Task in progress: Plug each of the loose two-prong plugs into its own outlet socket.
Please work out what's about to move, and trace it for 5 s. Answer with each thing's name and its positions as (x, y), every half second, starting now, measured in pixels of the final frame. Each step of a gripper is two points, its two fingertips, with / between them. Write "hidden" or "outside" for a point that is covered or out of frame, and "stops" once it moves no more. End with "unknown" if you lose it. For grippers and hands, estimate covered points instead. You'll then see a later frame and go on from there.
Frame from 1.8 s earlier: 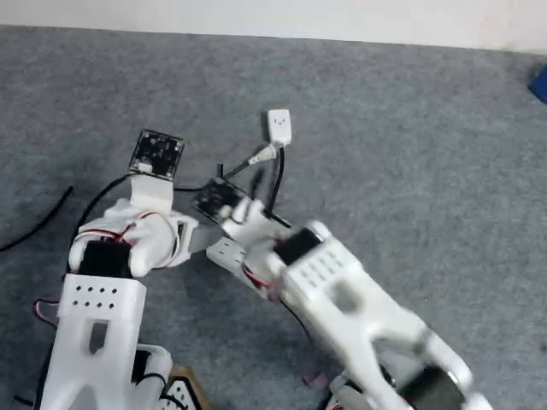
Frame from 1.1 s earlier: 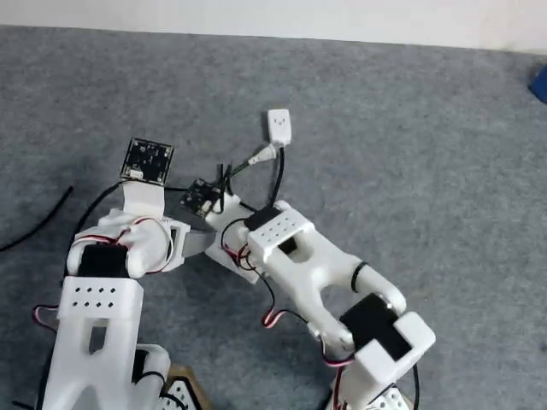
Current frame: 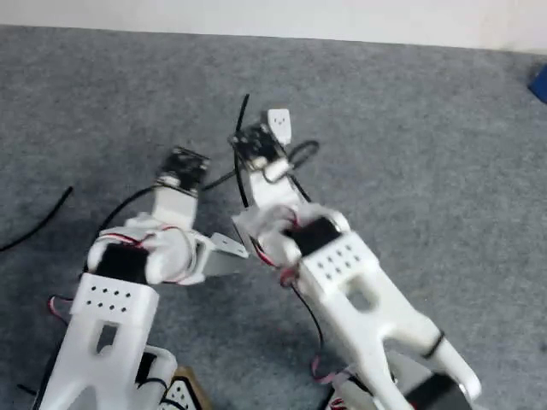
white two-prong plug with black cord: (248, 208) (252, 213) (266, 224) (279, 234) (279, 231) (272, 203) (266, 211) (260, 219) (257, 224) (250, 227) (248, 233)
left gripper: (244, 261)/(191, 248) (253, 264)/(205, 243) (258, 262)/(208, 240) (260, 252)/(197, 235) (224, 229)/(167, 229) (197, 208)/(130, 217) (192, 204)/(126, 214) (187, 201)/(123, 211) stops
right gripper: (242, 226)/(258, 221) (245, 229)/(262, 223) (253, 236)/(269, 228) (262, 246)/(277, 237) (260, 241)/(276, 233) (252, 214)/(265, 208) (248, 224)/(261, 217) (244, 235)/(256, 226) (242, 240)/(254, 231) (234, 243)/(246, 234) (232, 249)/(244, 240)

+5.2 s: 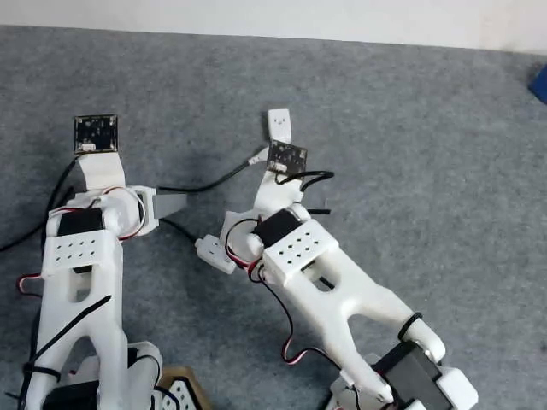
white outlet socket with black cord: (214, 252) (206, 252) (201, 251) (198, 251) (198, 251) (198, 253) (197, 260) (196, 266) stops
white two-prong plug with black cord: (248, 237) (232, 241) (226, 236) (224, 232) (230, 230) (237, 231) (245, 248) (254, 264) (310, 209) (320, 221) (306, 231)
left gripper: (186, 201)/(122, 210) (185, 196)/(121, 207) (182, 182)/(114, 193) (182, 175)/(112, 185) (188, 177)/(117, 184) (193, 180)/(122, 184) (194, 185)/(123, 186) (194, 190)/(125, 188) (208, 254)/(149, 231) (217, 298)/(168, 267) (235, 305)/(186, 279)
right gripper: (232, 251)/(244, 243) (216, 255)/(229, 246) (210, 251)/(223, 242) (208, 248)/(221, 239) (215, 246)/(228, 238) (222, 247)/(235, 240) (233, 258)/(246, 255) (244, 270)/(258, 271) (301, 221)/(318, 222) (309, 241)/(328, 238) (298, 252)/(316, 249)

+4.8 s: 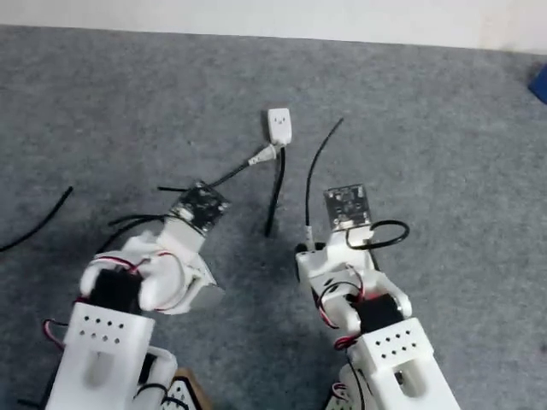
white outlet socket with black cord: (196, 266) (196, 266) (196, 268) (196, 269) (186, 273) (182, 275) (185, 274) stops
left gripper: (225, 293)/(175, 270) (250, 323)/(203, 293) (229, 299)/(187, 280) (207, 275)/(171, 267) (182, 267)/(150, 267) (178, 259)/(141, 262) (183, 263)/(147, 263) (185, 281)/(153, 274) (188, 290)/(158, 279) (193, 265)/(158, 263) (196, 257)/(157, 258)

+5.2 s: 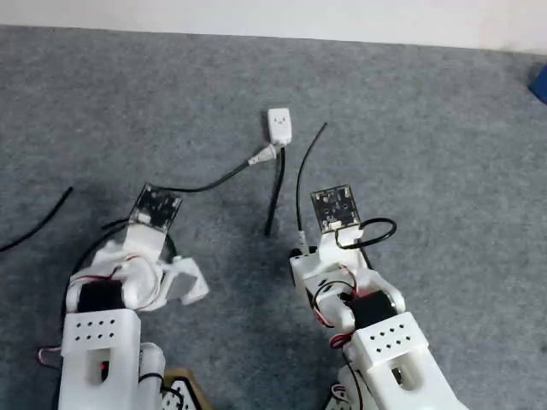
white outlet socket with black cord: (187, 275) (181, 277) (182, 276) (198, 276) (213, 275) (229, 275) stops
white two-prong plug with black cord: (303, 232) (303, 232) (303, 232) (304, 228) (305, 224) (307, 220) (268, 197) (248, 181) (242, 178) (249, 209) (264, 215)
left gripper: (196, 278)/(155, 273) (172, 272)/(141, 270) (165, 272)/(135, 267) (169, 267)/(138, 265) (172, 263)/(141, 263) (176, 259)/(144, 261) (185, 251)/(142, 258) (217, 251)/(165, 250) (251, 250)/(197, 239) (231, 232)/(195, 225) (212, 209)/(184, 218)
right gripper: (294, 254)/(312, 249) (294, 254)/(312, 249) (294, 254)/(312, 249) (295, 250)/(313, 245) (296, 246)/(315, 241) (297, 242)/(316, 237) (264, 219)/(281, 214) (243, 202)/(262, 197) (233, 199)/(255, 193) (233, 223)/(254, 215) (241, 227)/(260, 220)

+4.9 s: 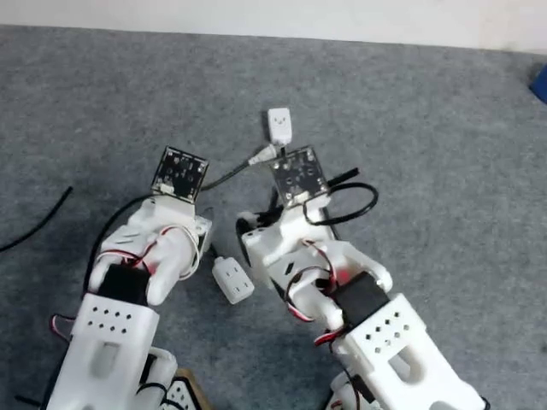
white two-prong plug with black cord: (265, 213) (261, 223) (257, 232) (256, 239) (258, 239) (249, 245) (239, 245) (275, 235) (324, 259) (313, 261) (309, 262)
left gripper: (213, 209)/(186, 218) (208, 208)/(176, 217) (203, 207)/(167, 216) (200, 205)/(161, 215) (200, 204)/(161, 215) (201, 206)/(161, 215) (201, 206)/(161, 215) (201, 205)/(161, 215) (202, 211)/(162, 219) (203, 217)/(164, 223) (203, 216)/(164, 223)
right gripper: (241, 225)/(261, 218) (239, 234)/(256, 227) (238, 242)/(251, 237) (237, 247)/(249, 243) (238, 248)/(249, 243) (229, 255)/(241, 250) (221, 256)/(233, 251) (259, 247)/(271, 243) (317, 271)/(334, 268) (305, 274)/(326, 270) (313, 252)/(352, 258)

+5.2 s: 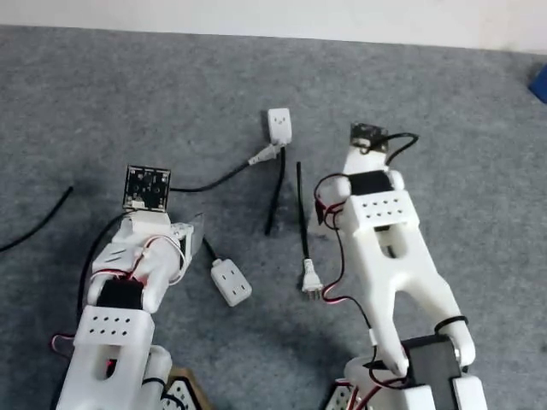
white two-prong plug with black cord: (309, 262) (309, 262) (309, 262) (309, 262) (308, 262) (308, 261) (284, 220) (273, 175) (246, 208) (264, 224) (275, 234)
left gripper: (203, 214)/(164, 222) (201, 217)/(156, 226) (174, 242)/(133, 239) (147, 241)/(107, 241) (149, 239)/(108, 241) (150, 236)/(109, 241) (185, 247)/(139, 240) (251, 255)/(188, 238) (235, 250)/(197, 233) (256, 249)/(209, 234) (269, 239)/(208, 227)
right gripper: (320, 237)/(372, 250) (311, 248)/(366, 255) (304, 259)/(351, 265) (299, 281)/(330, 275) (300, 279)/(324, 274) (301, 277)/(320, 272) (276, 234)/(296, 230) (264, 186)/(286, 183) (238, 220)/(258, 215) (255, 238)/(273, 231) (271, 251)/(288, 243)

